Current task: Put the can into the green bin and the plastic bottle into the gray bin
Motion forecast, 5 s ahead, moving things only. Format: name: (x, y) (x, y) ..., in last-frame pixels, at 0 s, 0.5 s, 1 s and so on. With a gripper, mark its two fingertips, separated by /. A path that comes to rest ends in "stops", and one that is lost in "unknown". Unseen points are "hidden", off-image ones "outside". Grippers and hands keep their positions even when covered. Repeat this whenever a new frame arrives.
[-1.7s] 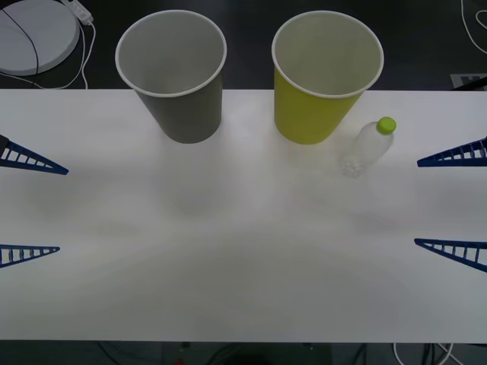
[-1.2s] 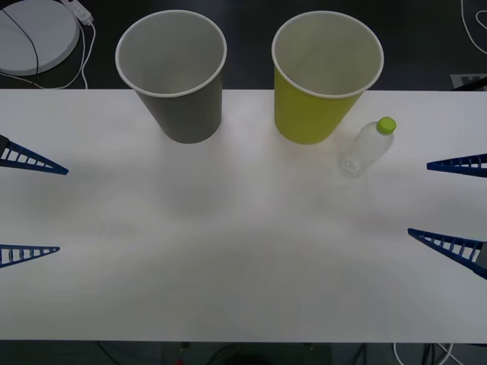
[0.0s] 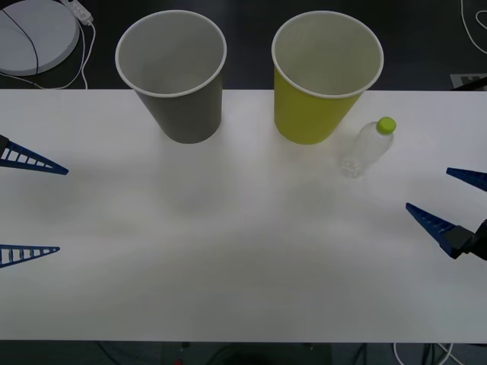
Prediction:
clear plastic bottle with green cap: (368, 148) (368, 148) (368, 148) (368, 148) (368, 148) (368, 148) (368, 148) (367, 149) (374, 150) (386, 152) (398, 154)
right gripper: (447, 170)/(406, 205) (431, 164)/(390, 192) (415, 158)/(373, 179) (406, 147)/(365, 168) (398, 141)/(357, 161) (388, 135)/(348, 154) (383, 132)/(342, 151) (373, 135)/(349, 147) (376, 138)/(360, 146) (385, 139)/(371, 147) (395, 141)/(382, 148)

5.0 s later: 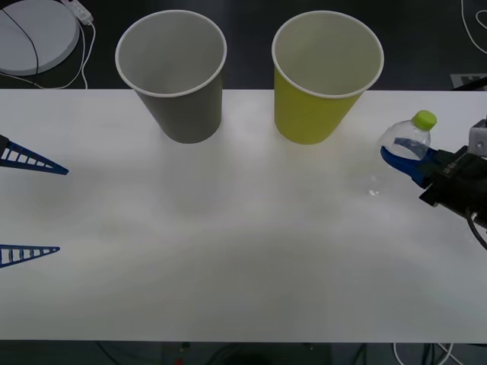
clear plastic bottle with green cap: (398, 154) (424, 146) (427, 130) (418, 111) (409, 92) (375, 73) (340, 55) (300, 41) (259, 26) (226, 15) (206, 9)
right gripper: (395, 141)/(382, 148) (418, 132)/(406, 144) (418, 116)/(407, 130) (408, 97)/(395, 112) (397, 78)/(384, 94) (363, 60)/(348, 75) (327, 42)/(312, 56) (287, 26)/(271, 35) (247, 11)/(231, 15) (220, 0)/(204, 2) outside

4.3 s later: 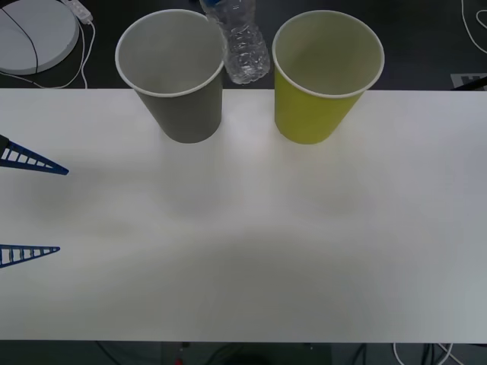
clear plastic bottle with green cap: (232, 17) (212, 11) (192, 5) (177, 1) (165, 3) (167, 34) (169, 63) (167, 71) (165, 78) stops
right gripper: (220, 0)/(204, 2) outside outside outside outside outside outside outside outside outside (245, 0)/(217, 24)

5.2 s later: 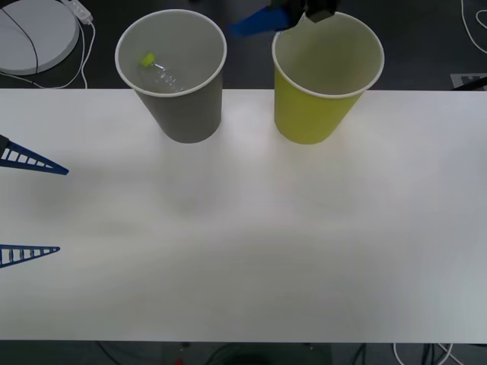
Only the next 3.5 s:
right gripper: (259, 0)/(231, 30) (290, 19)/(265, 66) (320, 50)/(301, 104) (350, 82)/(337, 145) (381, 113)/(377, 186) (402, 143)/(407, 224) (407, 166)/(415, 252) (411, 181)/(420, 271)

